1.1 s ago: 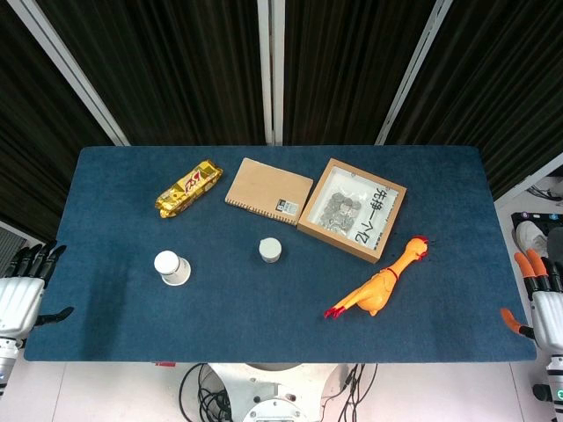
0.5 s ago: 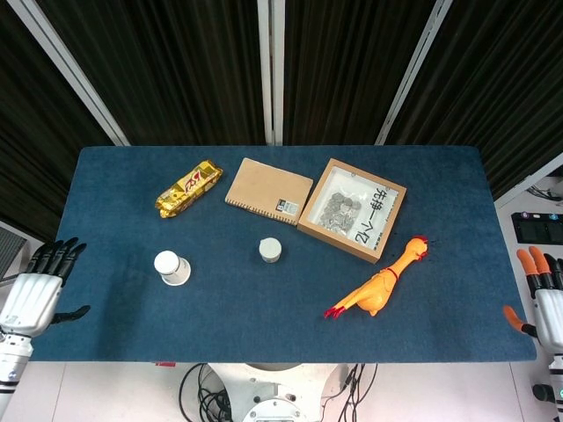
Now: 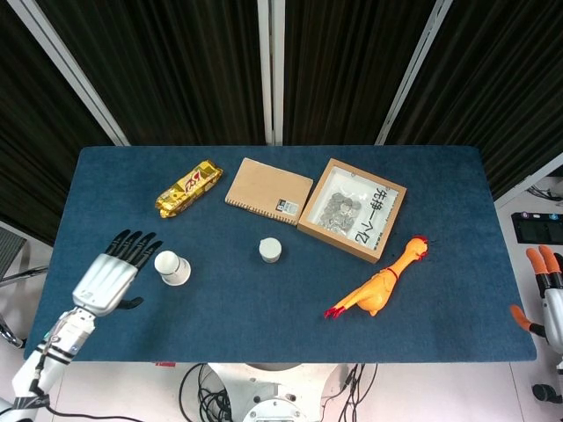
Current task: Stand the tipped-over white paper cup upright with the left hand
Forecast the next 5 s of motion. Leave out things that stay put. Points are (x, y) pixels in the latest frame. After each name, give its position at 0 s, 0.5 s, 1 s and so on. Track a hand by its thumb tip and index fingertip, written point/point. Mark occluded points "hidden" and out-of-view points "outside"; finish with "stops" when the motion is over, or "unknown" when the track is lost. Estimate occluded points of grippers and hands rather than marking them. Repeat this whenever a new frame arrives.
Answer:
white paper cup: (172, 268) (172, 268) (172, 268) (172, 268) (177, 266) (193, 266) (185, 272) (183, 276) stops
left robot hand: (142, 300)/(162, 243) (177, 292)/(209, 245) (179, 277)/(204, 253) (173, 276)/(194, 258) (177, 276)/(197, 256) (192, 281)/(203, 251) (188, 289)/(194, 254) (185, 295)/(193, 249) (179, 295)/(191, 243) (177, 291)/(194, 248) (185, 285)/(201, 252)

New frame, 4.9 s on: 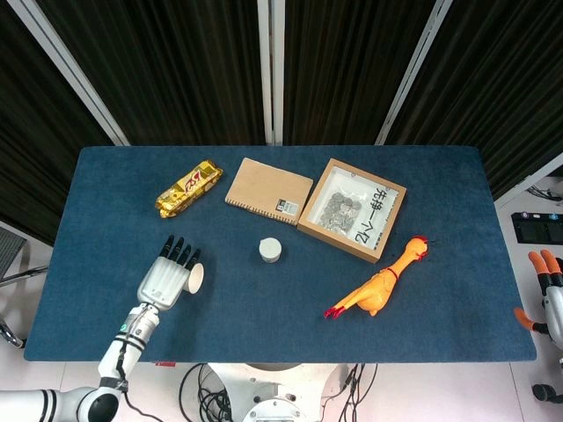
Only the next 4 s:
white paper cup: (183, 276) (183, 276) (182, 276) (191, 274) (193, 254) (171, 252) (174, 256) stops
left robot hand: (184, 285)/(200, 251) (187, 288)/(207, 257) (187, 288)/(204, 263) (193, 285)/(208, 258) (199, 273)/(197, 236) (180, 266)/(172, 233) (183, 271)/(176, 235) (180, 276)/(170, 226) (173, 280)/(160, 219)

